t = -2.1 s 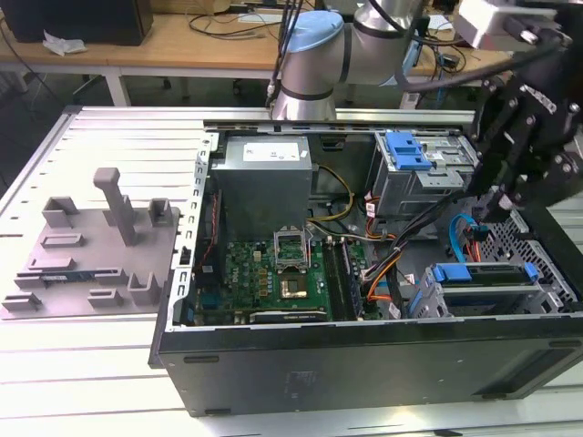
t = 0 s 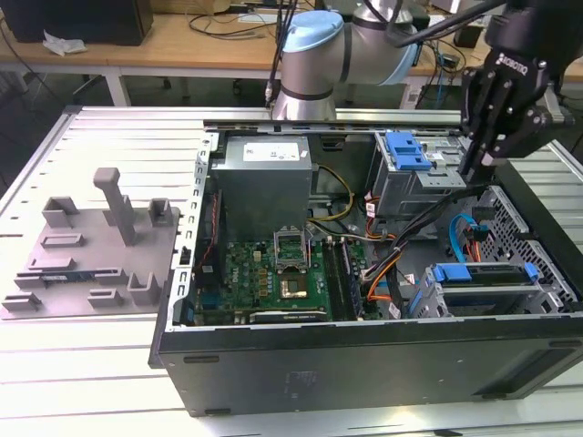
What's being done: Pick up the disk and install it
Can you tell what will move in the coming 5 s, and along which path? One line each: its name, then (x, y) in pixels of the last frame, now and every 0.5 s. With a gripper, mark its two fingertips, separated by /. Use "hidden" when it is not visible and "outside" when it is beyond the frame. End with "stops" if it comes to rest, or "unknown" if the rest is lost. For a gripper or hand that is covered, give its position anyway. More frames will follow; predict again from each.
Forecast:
gripper: (478, 174)/(485, 181) (496, 171)/(503, 178) (505, 169)/(517, 179) (517, 169)/(530, 179) (513, 173)/(525, 182) (507, 181)/(517, 191) (502, 182)/(511, 191) (496, 177)/(505, 185) (497, 179)/(506, 185) (492, 186)/(500, 193) (489, 191)/(498, 197)

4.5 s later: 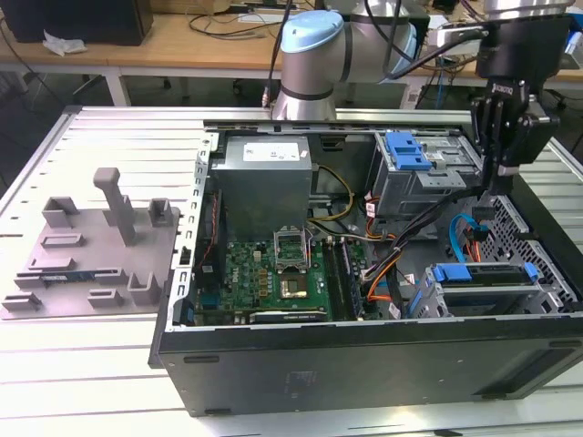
gripper: (492, 186)/(500, 193) (489, 191)/(498, 197) (489, 196)/(498, 202) (485, 203)/(493, 208) (485, 203)/(493, 208) (480, 198)/(487, 203) (478, 200)/(485, 205) (481, 202)/(488, 207) stops

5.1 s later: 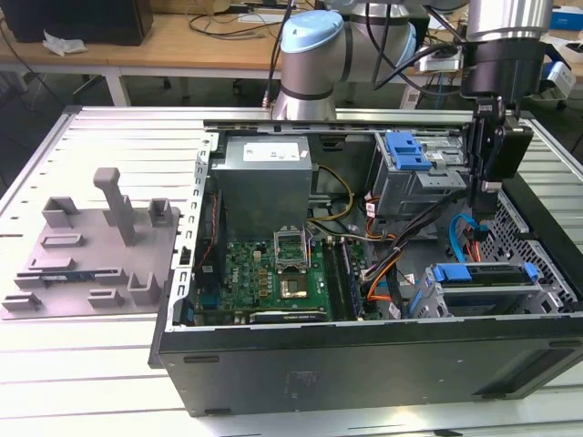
gripper: (480, 206)/(486, 211) (480, 207)/(486, 211) (480, 207)/(487, 212) (482, 208)/(488, 212) (486, 210)/(488, 212) (486, 211)/(488, 212) (489, 214)/(492, 215) (495, 220)/(498, 222) (496, 227)/(498, 229) (494, 228)/(496, 231) (498, 229)/(500, 231)

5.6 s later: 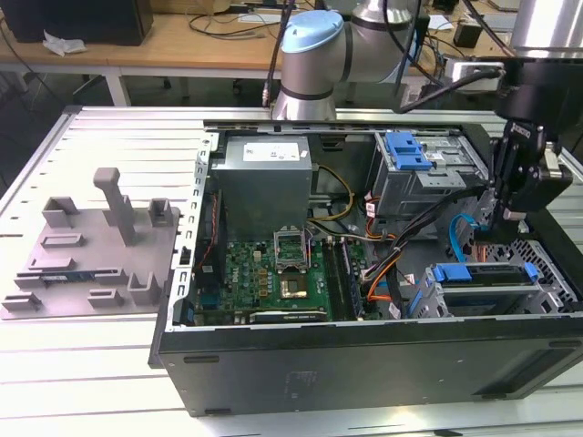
gripper: (503, 232)/(505, 235) (505, 233)/(507, 236) (508, 237)/(510, 241) (513, 243)/(515, 246) (513, 245)/(516, 249) (511, 242)/(513, 246) (512, 244)/(514, 249) (514, 249)/(517, 253) stops

